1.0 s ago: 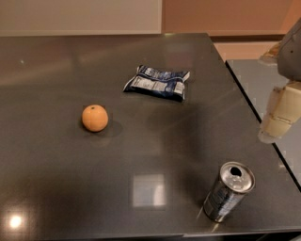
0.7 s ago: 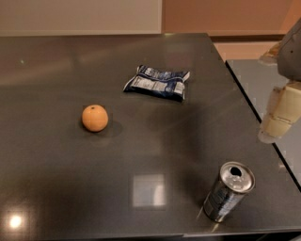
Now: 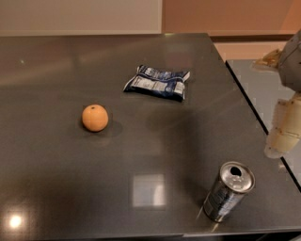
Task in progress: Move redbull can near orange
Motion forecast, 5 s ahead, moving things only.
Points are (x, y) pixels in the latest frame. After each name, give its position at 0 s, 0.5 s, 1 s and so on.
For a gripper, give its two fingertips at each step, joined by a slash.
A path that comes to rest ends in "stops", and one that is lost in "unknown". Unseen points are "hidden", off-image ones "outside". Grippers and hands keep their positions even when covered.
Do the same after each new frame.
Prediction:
silver and blue Red Bull can: (228, 192) (228, 192) (228, 192) (227, 191) (224, 191) (211, 168) (185, 130) (166, 106) (152, 96) (138, 99) (126, 104)
robot gripper: (252, 66)/(270, 155) (231, 92)/(268, 190) (211, 119)/(266, 224) (206, 156)/(237, 215) (210, 170)/(230, 209) (197, 147)/(214, 183) (174, 109)/(187, 141) (158, 85)/(165, 111) (143, 76)/(148, 99) (129, 80)/(134, 102) (117, 85)/(123, 107)

